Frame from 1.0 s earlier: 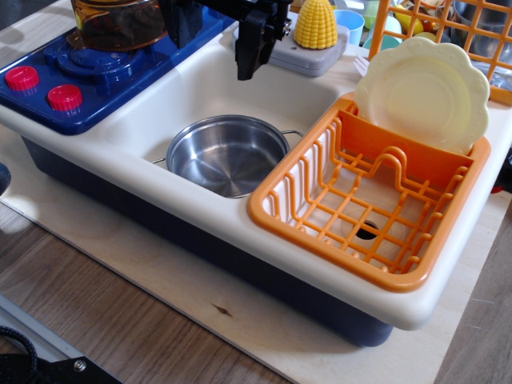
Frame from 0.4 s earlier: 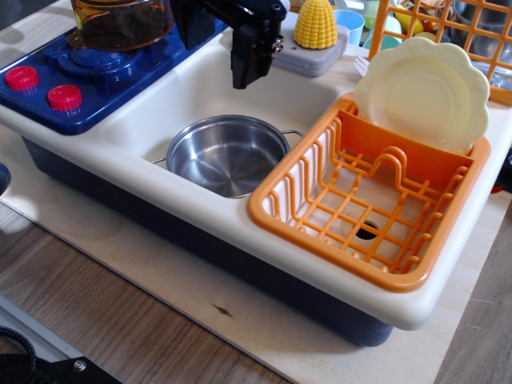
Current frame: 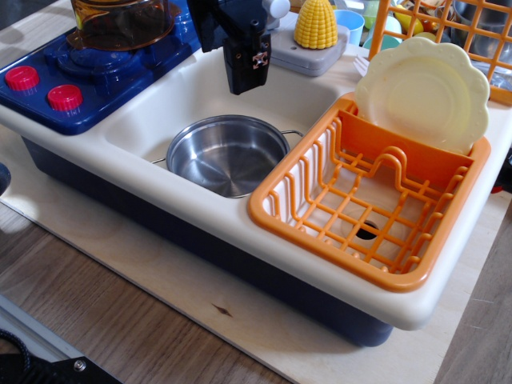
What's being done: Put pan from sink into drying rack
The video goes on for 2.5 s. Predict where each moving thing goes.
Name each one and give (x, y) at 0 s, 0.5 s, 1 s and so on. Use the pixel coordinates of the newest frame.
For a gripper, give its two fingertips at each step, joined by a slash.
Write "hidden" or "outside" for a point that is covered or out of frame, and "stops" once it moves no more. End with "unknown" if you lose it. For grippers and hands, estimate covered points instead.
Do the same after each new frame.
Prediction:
steel pan with two handles: (228, 159) (228, 159) (228, 159) (228, 157) (234, 155) (235, 131)
black robot gripper: (246, 91)/(210, 50) (243, 123)/(221, 80) (247, 146)/(228, 102) (243, 154)/(225, 114) (227, 146)/(221, 132) (230, 108)/(226, 95)

